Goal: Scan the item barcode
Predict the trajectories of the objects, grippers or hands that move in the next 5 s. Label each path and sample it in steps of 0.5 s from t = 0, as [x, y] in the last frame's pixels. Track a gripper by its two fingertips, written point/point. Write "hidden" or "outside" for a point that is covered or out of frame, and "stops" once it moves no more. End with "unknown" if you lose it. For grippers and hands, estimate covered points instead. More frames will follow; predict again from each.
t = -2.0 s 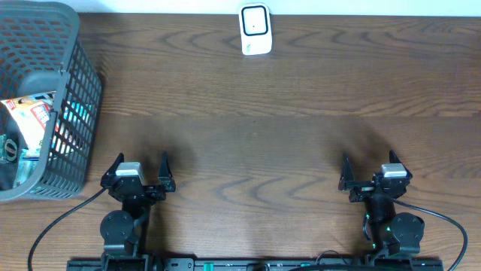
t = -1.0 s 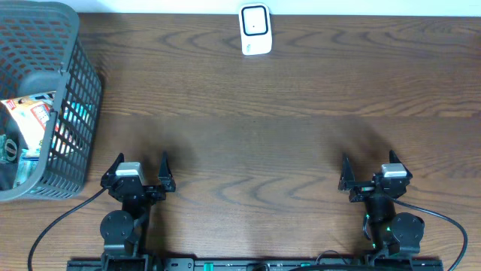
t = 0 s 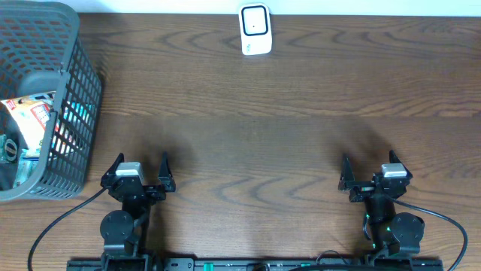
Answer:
white and yellow snack bag: [39, 122] [39, 122] [39, 122] [39, 122] [39, 122] [39, 122] [39, 122] [39, 122] [39, 122] [31, 117] [8, 109]
robot's left gripper: [124, 155]/[163, 153] [133, 154]/[170, 154] [153, 143]/[179, 156] [108, 119]/[145, 144] [81, 28]/[142, 36] outside outside/[3, 71] [13, 134]/[49, 112] [33, 138]/[63, 121] [42, 126]/[45, 124] outside

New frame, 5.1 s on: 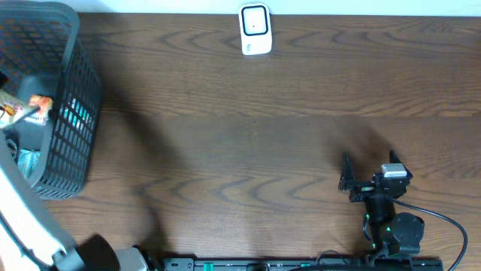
white and yellow snack bag: [3, 107] [33, 55] [146, 52] [199, 75] [233, 100] [253, 115] stops
robot's left gripper: outside outside/[2, 27] [160, 49]/[163, 47] [236, 90]/[240, 90] [252, 109]/[255, 109] [247, 109]/[264, 107] [187, 47]/[206, 40] [26, 47]/[51, 21] outside/[9, 89] [3, 168]/[33, 143] [21, 178]/[55, 160]

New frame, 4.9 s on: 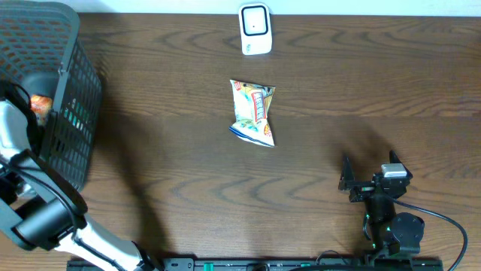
robot's left gripper: [19, 177]/[53, 159] [16, 175]/[52, 159] [28, 175]/[31, 174] [31, 161]/[32, 160] [15, 72]/[16, 71] [5, 99]/[30, 67] [24, 141]/[55, 113] [42, 151]/[74, 129] [60, 146]/[79, 134] [70, 142]/[73, 141] [38, 114]/[41, 111]

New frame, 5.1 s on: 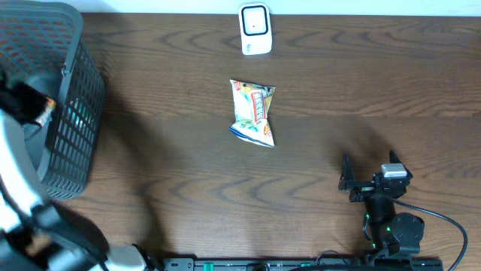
white and yellow snack bag: [253, 113] [253, 113] [253, 113] [253, 113] [254, 114] [257, 114] [261, 114] stops
light teal wrapped packet: hidden [34, 45] [180, 35] [216, 66] hidden hidden [228, 110] [225, 109] stops
robot's left gripper: [27, 104]/[29, 101] [23, 33]/[26, 28] [190, 57]/[195, 56] [210, 90]/[215, 90] [233, 117]/[237, 116] [235, 111]/[239, 111] [216, 110]/[220, 109] [243, 113]/[246, 113] [216, 114]/[220, 113] [219, 115]/[222, 114] [213, 112]/[235, 108]

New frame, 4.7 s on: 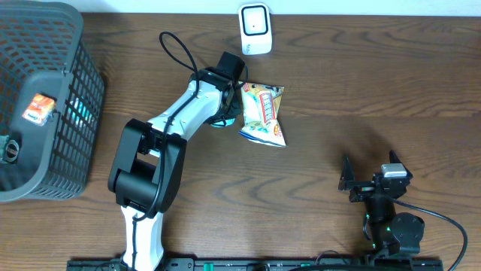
robot's left gripper: [216, 115]/[226, 113] [209, 88]/[244, 81] [113, 33]/[153, 12] outside/[17, 34] outside/[29, 72] outside/[26, 84] outside/[33, 90] outside/[34, 89] [7, 119]/[41, 98] [17, 125]/[48, 109] [51, 118]/[76, 100]

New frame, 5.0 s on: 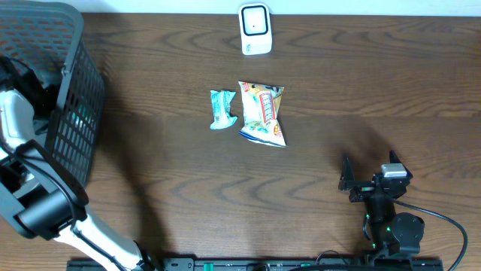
small teal tissue pack: [78, 112] hidden hidden [29, 60] [11, 45] [54, 29] [145, 61] [185, 86] [184, 95] [184, 107] [185, 117]
robot's left gripper: [51, 118]/[76, 100] [77, 119]/[84, 113] [73, 110]/[75, 108] [16, 59]/[19, 56] [11, 57]/[13, 54] [81, 31]/[84, 29] [163, 69]/[167, 67] [186, 95]/[190, 94] [181, 100]/[185, 100] [181, 107]/[186, 106] [174, 111]/[198, 105]

